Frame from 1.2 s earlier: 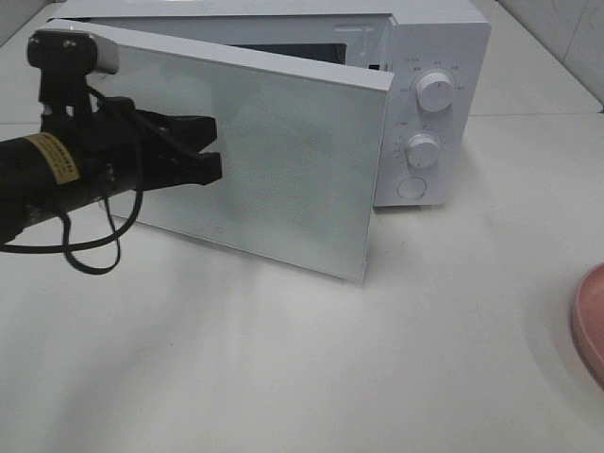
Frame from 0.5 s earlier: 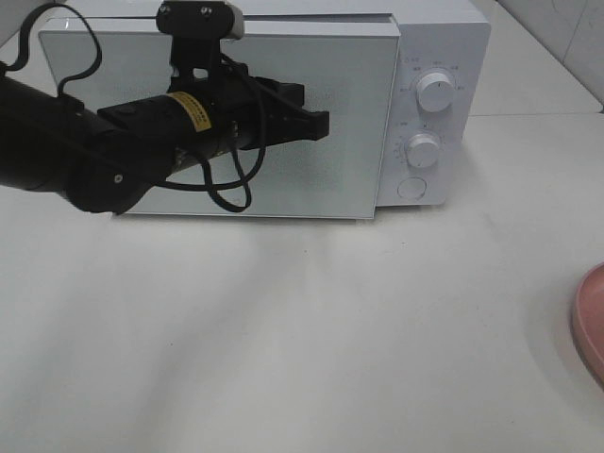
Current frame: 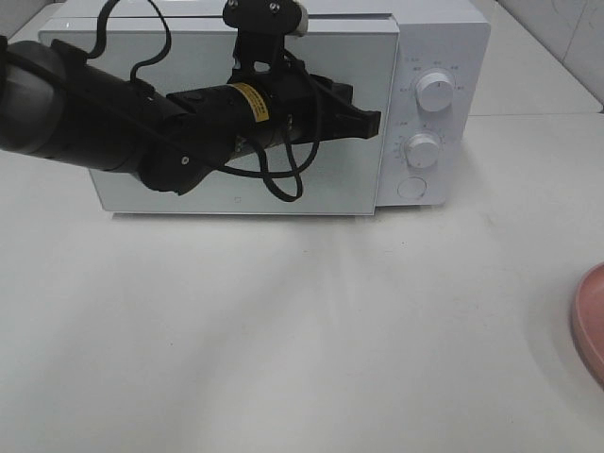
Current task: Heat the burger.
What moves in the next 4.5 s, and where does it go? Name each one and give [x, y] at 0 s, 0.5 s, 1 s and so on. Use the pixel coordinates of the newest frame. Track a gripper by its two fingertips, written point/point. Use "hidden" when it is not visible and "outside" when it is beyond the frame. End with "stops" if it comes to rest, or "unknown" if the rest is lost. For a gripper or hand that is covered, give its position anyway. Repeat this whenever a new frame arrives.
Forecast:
black robot gripper: [378, 124]/[352, 95] [383, 114]/[353, 91] [381, 102]/[347, 84] [406, 170]/[337, 179] [280, 291]/[245, 282] [96, 218]/[85, 209] outside outside outside outside

